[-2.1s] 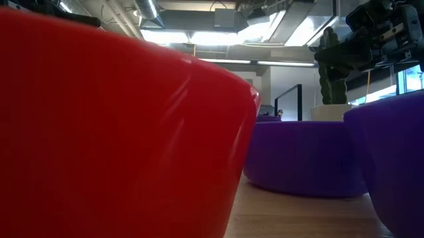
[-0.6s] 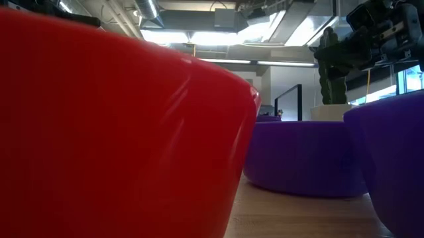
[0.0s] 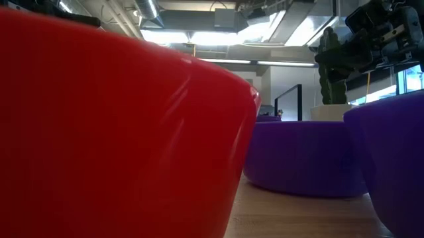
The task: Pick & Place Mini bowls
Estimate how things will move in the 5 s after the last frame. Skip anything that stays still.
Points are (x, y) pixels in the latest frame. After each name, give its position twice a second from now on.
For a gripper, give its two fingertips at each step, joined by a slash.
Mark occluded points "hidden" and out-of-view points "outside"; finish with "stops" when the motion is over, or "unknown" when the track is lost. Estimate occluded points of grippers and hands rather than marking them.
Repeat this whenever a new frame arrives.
left gripper: (99, 23)/(93, 45) (99, 23)/(93, 45) (99, 23)/(93, 45) (99, 23)/(93, 45) (100, 23)/(93, 45) (100, 24)/(94, 45) (101, 24)/(94, 46) (101, 26)/(94, 47) (100, 29)/(94, 49) stops
right gripper: (315, 59)/(330, 79) (315, 59)/(330, 80) (314, 61)/(329, 81) (313, 63)/(327, 82) (310, 60)/(324, 80) (307, 54)/(320, 77) (303, 48)/(315, 73) (245, 63)/(259, 77) (195, 75)/(212, 81) (190, 88)/(211, 89) (190, 107)/(212, 107)

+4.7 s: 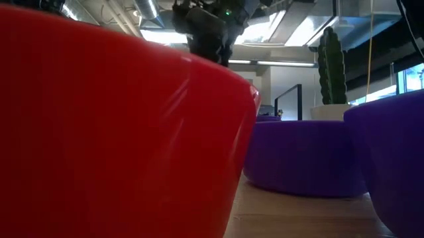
red mini bowl: hidden hidden hidden hidden hidden hidden (185, 67) hidden hidden (290, 10) (228, 5)
right gripper: (191, 95)/(213, 95) (189, 116)/(211, 116) (189, 131)/(208, 131) (188, 133)/(205, 133) (186, 116)/(199, 116) (185, 98)/(194, 98) (189, 60)/(197, 60) outside (289, 6)/(299, 15) (278, 14)/(283, 26) (227, 3)/(232, 8)

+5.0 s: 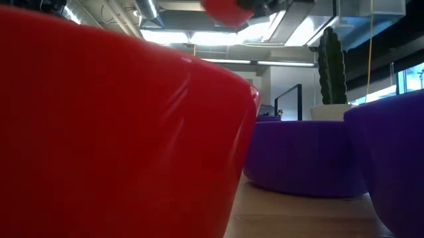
right gripper: (227, 3)/(232, 8) (209, 82)/(215, 84) (215, 109)/(221, 110) (214, 114)/(223, 115) (212, 119)/(225, 120) (211, 102)/(224, 104) outside outside outside (306, 5)/(312, 26) (304, 19)/(313, 51)

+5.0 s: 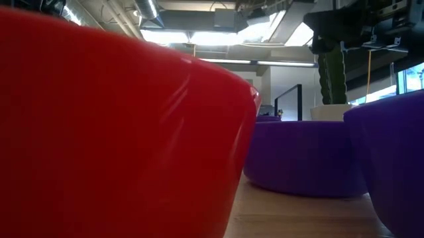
right gripper: (304, 19)/(313, 51) (305, 20)/(313, 53) (305, 20)/(313, 53) (305, 20)/(313, 54) (306, 23)/(313, 55) (306, 25)/(313, 56) (306, 25)/(313, 57) (306, 26)/(313, 57) stops

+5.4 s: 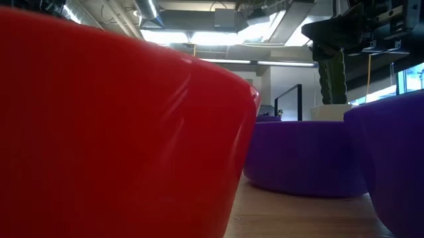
right gripper: (302, 30)/(314, 59) (302, 31)/(314, 59) (301, 41)/(313, 65) (299, 50)/(311, 70) (299, 52)/(311, 71) (298, 50)/(310, 70) (292, 42)/(301, 64) (285, 33)/(293, 58) (259, 31)/(276, 47) (251, 39)/(277, 43) (258, 45)/(285, 45)

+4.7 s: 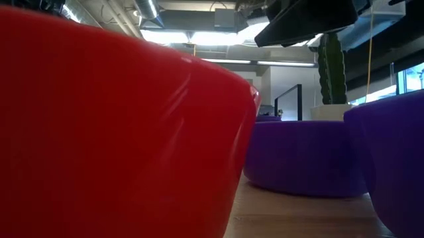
purple mini bowl: (308, 158) (308, 158) (308, 158) (308, 158) (308, 158) (308, 158) (300, 135) (290, 106) (280, 77) (304, 47) (281, 23)
right gripper: (256, 42)/(284, 44) (259, 47)/(286, 45) (261, 51)/(289, 47) (264, 57)/(293, 50) (276, 82)/(298, 73) (277, 108)/(302, 101) (275, 101)/(298, 96) (273, 85)/(292, 83) (271, 69)/(286, 69) (297, 44)/(308, 48) (278, 24)/(288, 31)

